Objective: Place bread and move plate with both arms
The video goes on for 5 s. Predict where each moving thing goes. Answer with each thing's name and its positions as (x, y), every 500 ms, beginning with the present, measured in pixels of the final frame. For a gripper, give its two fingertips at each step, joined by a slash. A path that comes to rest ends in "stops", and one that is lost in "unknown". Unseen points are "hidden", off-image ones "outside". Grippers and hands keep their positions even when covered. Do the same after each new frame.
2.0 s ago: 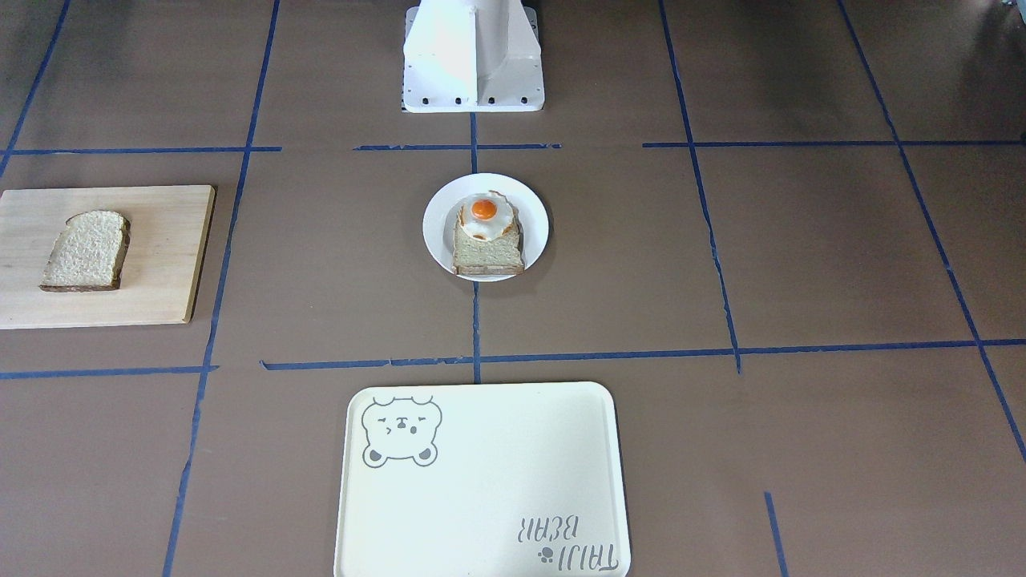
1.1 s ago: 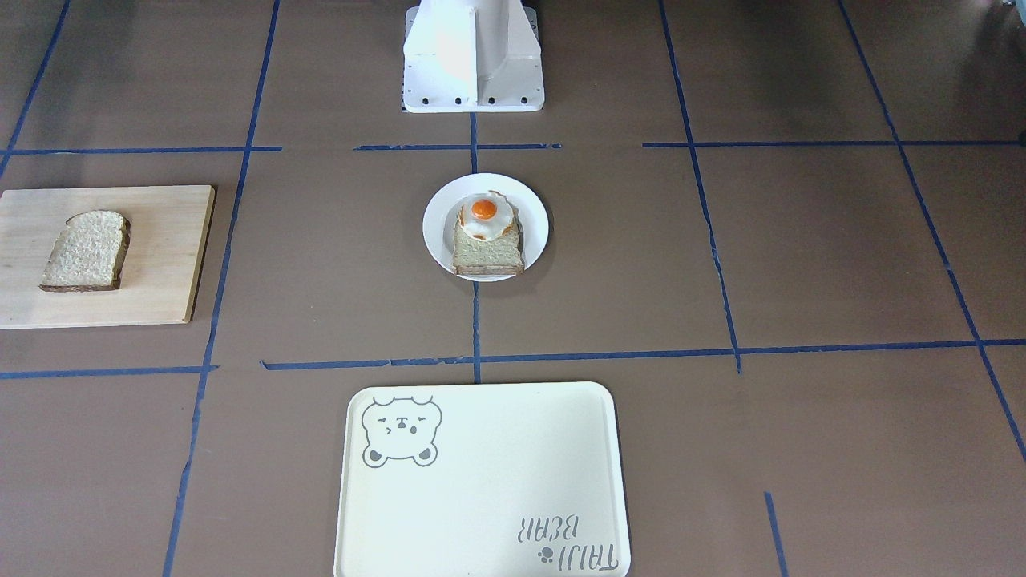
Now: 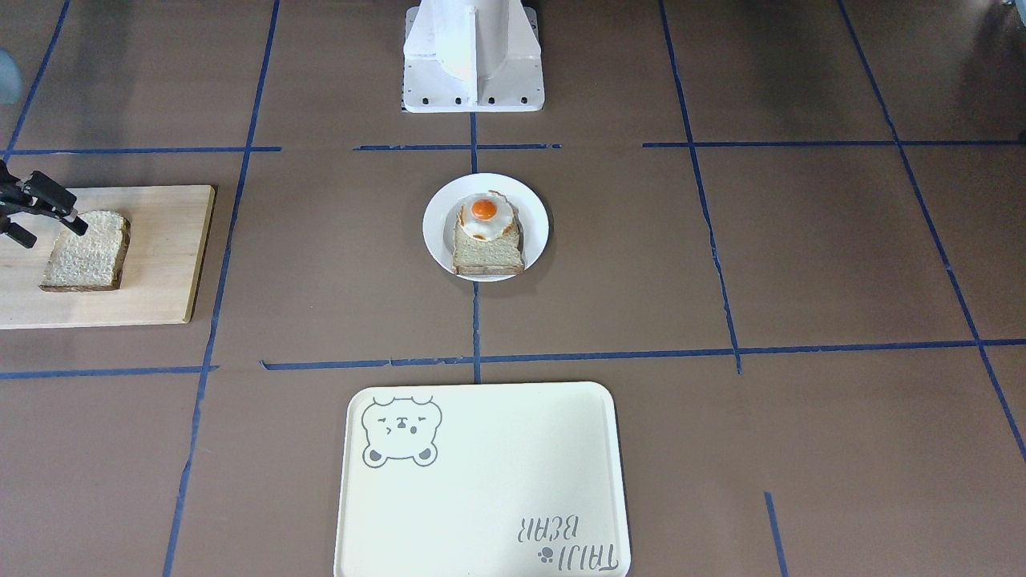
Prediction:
plain bread slice: (87, 250) (87, 250) (89, 250) (94, 249) (99, 249) (117, 243) (159, 234) (285, 231) (387, 226) (445, 221) (483, 222)
robot's right gripper: (71, 229)/(23, 241) (76, 223)/(33, 232) (80, 227)/(42, 235) (77, 230)/(49, 236) (65, 235)/(63, 235) (70, 231)/(69, 232) (103, 217)/(102, 217) (206, 217)/(204, 218) (373, 204)/(372, 205) (450, 198)/(449, 198) (465, 201)/(464, 202)

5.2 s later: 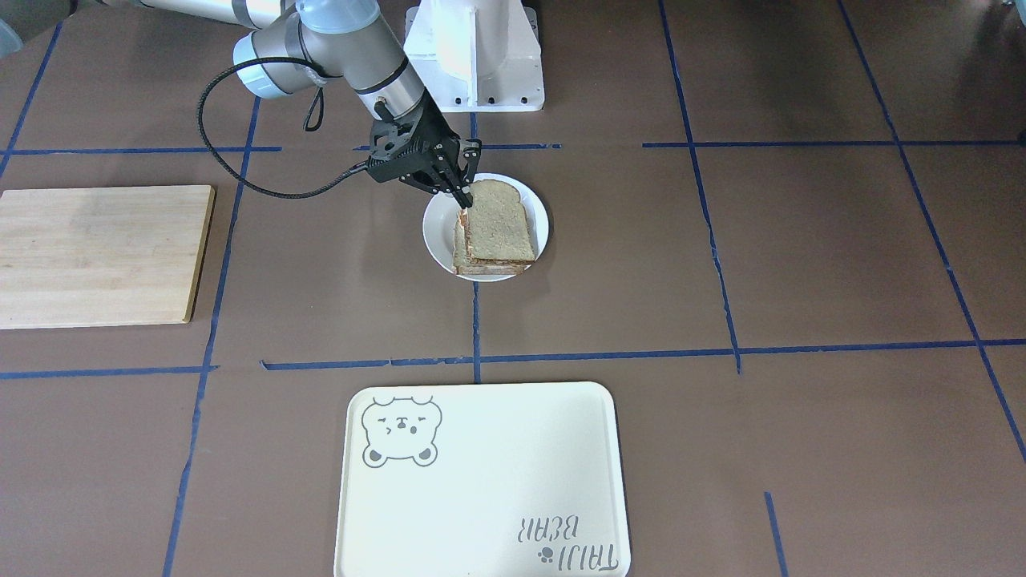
robot's left gripper: outside/(1024, 142) outside/(1024, 142) outside/(1024, 142) outside outside outside/(1020, 180) (963, 200)/(914, 176) (806, 216)/(766, 202) (656, 220)/(621, 210) (570, 216)/(538, 204) (545, 219)/(523, 212)
robot's right gripper: (462, 202)/(461, 203) (455, 203)/(454, 203) (461, 202)/(441, 205) (411, 220)/(354, 225) (220, 248)/(150, 262) outside outside outside stops

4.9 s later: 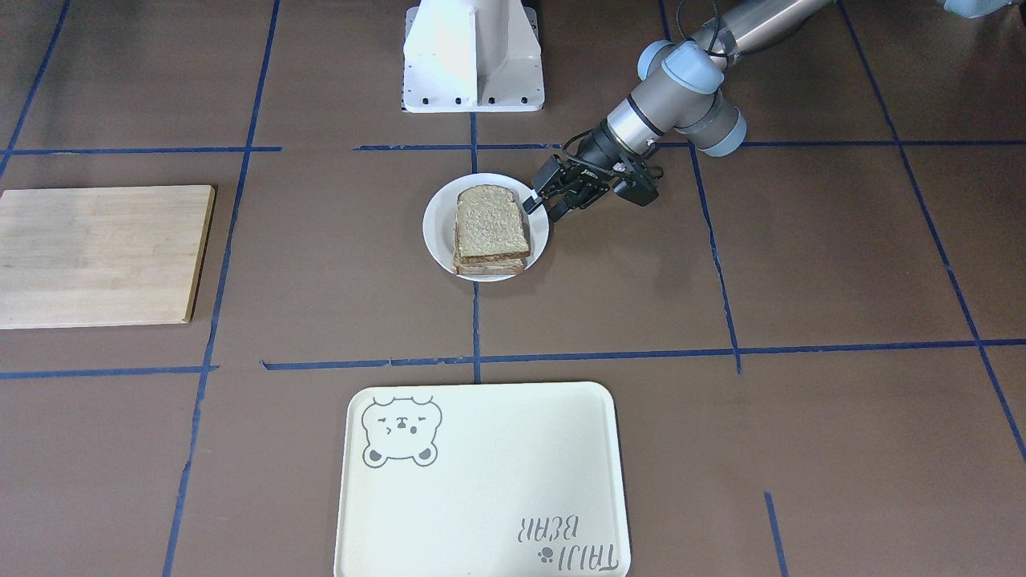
plain bread slice: (491, 223) (485, 223) (479, 224) (475, 241) (477, 330) (478, 418) (483, 475) stops
white round plate: (486, 228) (481, 227) (477, 226) (473, 242) (476, 327) (478, 413) (483, 468) stops
bread slice with fried egg: (487, 234) (483, 235) (479, 235) (477, 252) (480, 342) (484, 431) (489, 489) stops
robot's left gripper: (550, 218)/(525, 210) (529, 220)/(520, 217) (523, 216)/(519, 215) (515, 211)/(513, 210) (500, 279)/(498, 279) (499, 399)/(498, 400) (517, 430)/(516, 431) (533, 422)/(514, 433) (604, 351)/(571, 361) (754, 288)/(702, 283) (945, 245)/(877, 231)

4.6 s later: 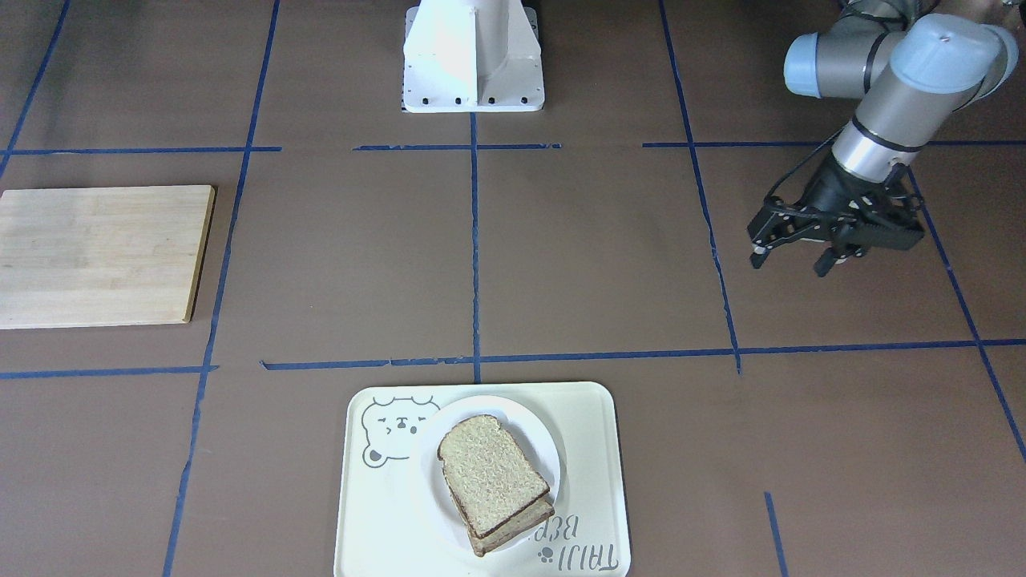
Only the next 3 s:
robot's left gripper: (810, 275)/(752, 267) (993, 230)/(924, 215) outside outside stops

